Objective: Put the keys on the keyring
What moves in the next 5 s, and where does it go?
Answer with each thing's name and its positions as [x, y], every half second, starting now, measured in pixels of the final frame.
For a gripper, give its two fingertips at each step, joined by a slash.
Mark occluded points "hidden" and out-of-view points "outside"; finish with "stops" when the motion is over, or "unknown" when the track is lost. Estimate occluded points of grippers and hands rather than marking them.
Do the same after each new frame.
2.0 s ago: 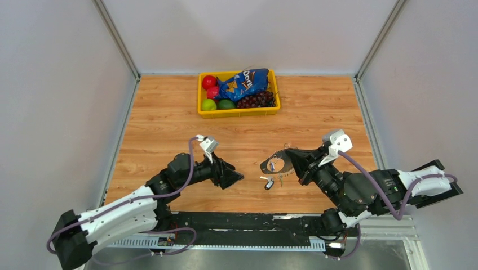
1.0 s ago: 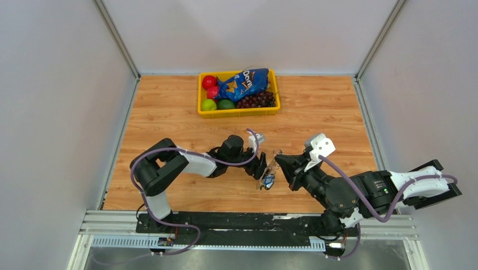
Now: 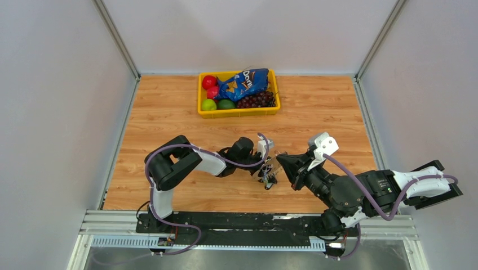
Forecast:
large metal keyring with tagged keys: [270, 171] [271, 171] [272, 170] [271, 169] [273, 169] [273, 167] [270, 166] [263, 168] [253, 173] [250, 175] [245, 180]
key with black head: [267, 184] [267, 184] [268, 184] [268, 184] [265, 182] [261, 172] [249, 171] [244, 175] [240, 177] [236, 180] [234, 182]
robot's left gripper: [273, 178]/[277, 182] [273, 178]/[276, 181] [273, 178]/[275, 179] [273, 178]/[273, 178] [271, 176]/[271, 176] [262, 166]/[262, 166] [246, 164]/[246, 164] [242, 170]/[242, 170] [238, 171]/[238, 171] [234, 175]/[234, 175] [233, 177]/[233, 177]
robot's right gripper: [279, 156]/[279, 156] [279, 156]/[279, 156] [278, 156]/[278, 156] [278, 157]/[278, 157] [282, 155]/[282, 155] [282, 153]/[282, 153] [279, 148]/[279, 148] [273, 151]/[273, 151] [260, 159]/[260, 159] [254, 162]/[254, 162] [247, 166]/[247, 166]

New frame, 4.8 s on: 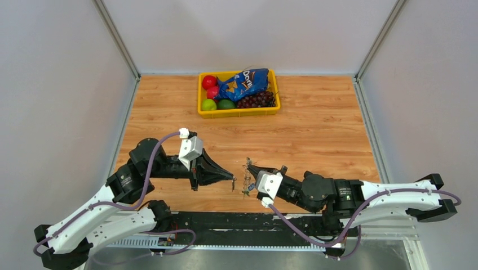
large metal keyring with tagged keys: [247, 179] [242, 181] [239, 182] stops
key with black head: [234, 183] [233, 178] [232, 174] [233, 172] [233, 171] [233, 170] stops
robot's left gripper: [233, 177]/[233, 177] [233, 174]/[233, 174] [232, 167]/[232, 167] [232, 166]/[232, 166] [232, 166]/[232, 166] [232, 165]/[232, 165] stops
robot's right gripper: [249, 167]/[249, 167] [242, 166]/[242, 166] stops

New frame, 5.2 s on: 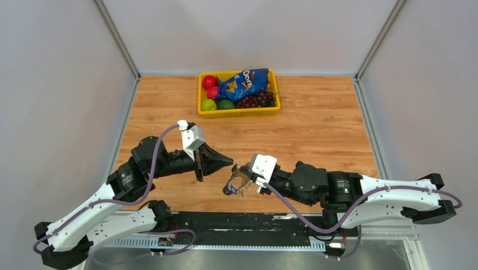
large metal keyring with tagged keys: [238, 181] [236, 178] [236, 178] [237, 177] [236, 176] [237, 178] [236, 182] [235, 180] [238, 184] [241, 189] [239, 192]
key with black head: [235, 167] [234, 166] [234, 164] [235, 163] [234, 166] [234, 165] [233, 168] [235, 170] [236, 176] [236, 181] [233, 187]
robot's left gripper: [233, 160]/[233, 160] [233, 159]/[233, 159] [232, 158]/[232, 158] [233, 158]/[233, 158] [233, 159]/[233, 159] [232, 159]/[232, 159] [232, 161]/[232, 161] [235, 163]/[235, 163] [232, 161]/[233, 173] [229, 163]/[226, 185] [228, 165]/[223, 187]
robot's right gripper: [241, 169]/[241, 169] [240, 168]/[240, 168] [240, 166]/[240, 166] [238, 166]/[238, 166] [239, 166]/[239, 166] [238, 168]/[238, 168] [239, 172]/[239, 172] [238, 174]/[238, 174] [240, 173]/[240, 173] [243, 178]/[243, 178] [241, 182]/[241, 182]

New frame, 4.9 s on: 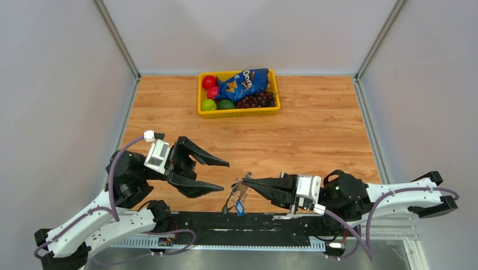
large metal keyring with tagged keys: [238, 193] [237, 192] [234, 192] [232, 192] [233, 192] [234, 193] [233, 190] [232, 187] [232, 190] [231, 193] [226, 195]
key with black head: [235, 186] [229, 187] [227, 186] [226, 184] [226, 184] [227, 183] [227, 182] [228, 182] [228, 185] [224, 185] [223, 185]
robot's left gripper: [229, 164]/[224, 187] [229, 168]/[226, 181] [229, 171]/[227, 181] [229, 175]/[229, 178] [229, 175]/[228, 178] [229, 175]/[229, 175] [230, 173]/[230, 173] [231, 173]/[231, 173] [230, 180]/[230, 180] [226, 179]/[226, 179] [225, 178]/[225, 178]
robot's right gripper: [242, 181]/[242, 181] [238, 182]/[238, 182] [232, 181]/[232, 181] [232, 180]/[232, 180] [231, 180]/[231, 180] [231, 178]/[231, 178] [239, 177]/[244, 162] [249, 179]/[255, 162] [235, 173]/[240, 160] [234, 176]/[235, 167] [226, 181]/[227, 173]

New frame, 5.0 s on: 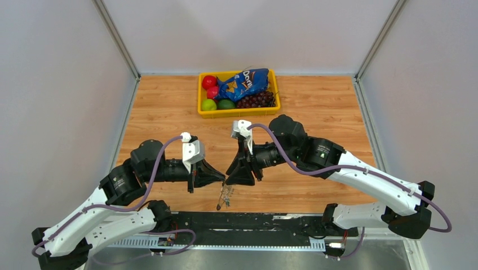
large metal keyring with tagged keys: [226, 195] [227, 193] [231, 194] [230, 190] [231, 192] [237, 189] stops
key with black head: [223, 185] [224, 185] [224, 185] [225, 185] [227, 187] [230, 182] [233, 180] stops
robot's left gripper: [225, 178]/[225, 178] [225, 178]/[225, 178] [225, 177]/[225, 177] [226, 177]/[226, 177] [222, 170]/[223, 176] [226, 166]/[227, 174] [231, 166]/[231, 171] [232, 168]/[232, 170] [227, 164]/[228, 174] stops
robot's right gripper: [226, 181]/[226, 173] [225, 179]/[225, 174] [225, 178]/[225, 175] [225, 175]/[225, 175] [230, 176]/[230, 176] [233, 170]/[233, 170] stops

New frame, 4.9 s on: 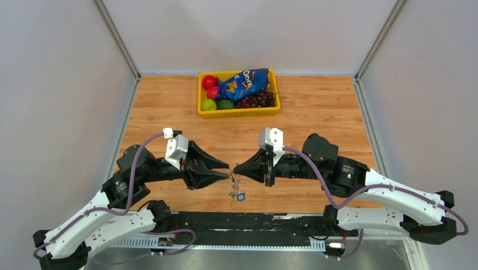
key with black head: [232, 178] [230, 179] [230, 179] [229, 180] [230, 181] [230, 185] [229, 187] [227, 188] [227, 186] stops
robot's left gripper: [229, 166]/[230, 175] [231, 171]/[231, 171] [231, 171]/[231, 171] [230, 171]/[230, 171] [230, 171]/[230, 171] [230, 165]/[230, 177] [224, 165]/[224, 179] [227, 164]/[227, 179] [228, 166]/[228, 180] [228, 175]/[228, 175] [226, 176]/[226, 176]
robot's right gripper: [234, 170]/[234, 170] [233, 172]/[233, 172] [233, 172]/[233, 172] [232, 171]/[232, 171] [231, 174]/[231, 174] [230, 175]/[230, 175] [229, 175]/[229, 175] [227, 177]/[227, 177] [227, 176]/[227, 176] [225, 174]/[225, 174] [225, 171]/[225, 171]

